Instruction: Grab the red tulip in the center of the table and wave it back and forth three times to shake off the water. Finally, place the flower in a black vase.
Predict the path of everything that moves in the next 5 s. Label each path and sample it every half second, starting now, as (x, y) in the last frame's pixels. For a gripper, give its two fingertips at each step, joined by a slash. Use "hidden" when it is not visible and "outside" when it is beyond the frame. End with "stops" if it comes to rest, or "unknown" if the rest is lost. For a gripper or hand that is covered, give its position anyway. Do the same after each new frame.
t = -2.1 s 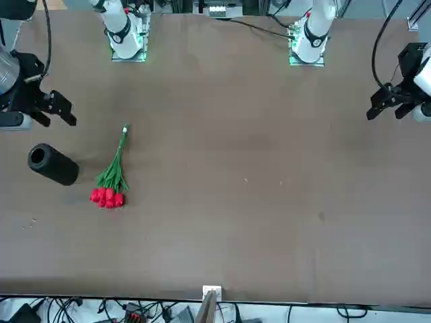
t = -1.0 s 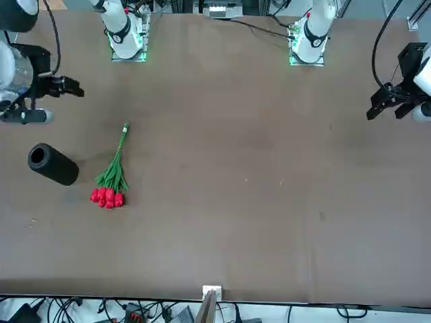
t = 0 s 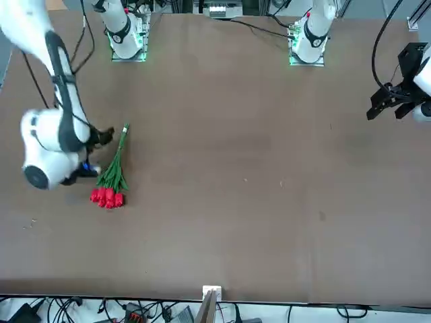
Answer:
red tulip bouquet: (112, 175) (112, 175) (112, 175) (112, 175) (112, 175) (107, 178) (96, 183) (79, 185) (40, 174) (1, 163) (0, 162)
left gripper: (113, 130)/(108, 141) (118, 139)/(109, 147) (123, 149)/(110, 153) (127, 158)/(111, 159) (124, 158)/(113, 159) (119, 160)/(111, 160) (112, 163)/(104, 164) (107, 165)/(99, 166) outside outside outside

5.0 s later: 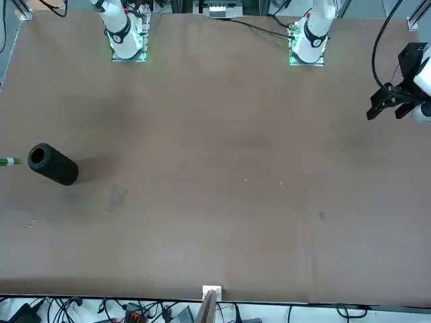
red tulip bouquet: (0, 162) (8, 178) (55, 168) (33, 159) (11, 150) (10, 152) (25, 150) (13, 140) (0, 128) (10, 139) (35, 138)
left gripper: outside (38, 178)/(38, 168) (100, 164)/(100, 153) outside outside (33, 154)/(32, 144) (66, 144)/(66, 134) (61, 140)/(60, 130) outside (27, 144)/(26, 133) (81, 133)/(81, 123)

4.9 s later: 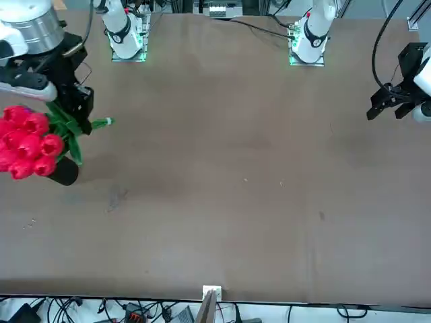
red tulip bouquet: (40, 139) (17, 138) (0, 117) (0, 116) (0, 129) (0, 151) (0, 157) (0, 157) (3, 157) (7, 157) (18, 161)
left gripper: (89, 134)/(88, 123) (59, 132)/(58, 122) outside outside outside outside (7, 162)/(8, 153) (12, 161)/(13, 152) (22, 160)/(22, 152) (32, 159)/(32, 151) (40, 164)/(40, 155)

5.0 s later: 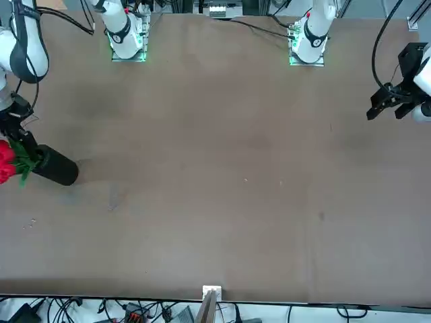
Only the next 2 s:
red tulip bouquet: (18, 161) (26, 154) stops
left gripper: (40, 164)/(40, 155) (39, 149)/(32, 145) (35, 113)/(16, 107) (66, 110)/(40, 109) (79, 111)/(51, 114)

